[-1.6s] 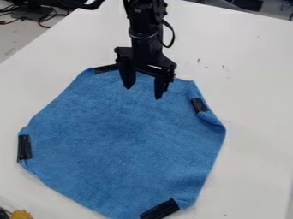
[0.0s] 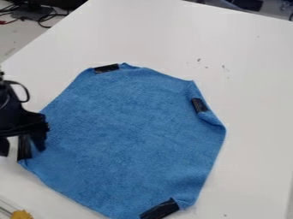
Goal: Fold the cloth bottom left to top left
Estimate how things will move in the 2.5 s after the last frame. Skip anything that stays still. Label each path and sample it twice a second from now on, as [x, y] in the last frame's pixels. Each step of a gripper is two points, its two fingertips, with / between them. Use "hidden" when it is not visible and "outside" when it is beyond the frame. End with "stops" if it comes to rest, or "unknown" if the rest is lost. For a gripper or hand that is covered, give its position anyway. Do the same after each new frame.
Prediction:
blue cloth: [124, 139] [123, 139] [122, 139] [122, 139] [136, 138] [145, 139]
black robot gripper: [5, 156]/[42, 151] [10, 151]/[36, 147] [15, 145]/[30, 143] [22, 133]/[27, 133] [69, 108]/[74, 109] [112, 107]/[118, 108]

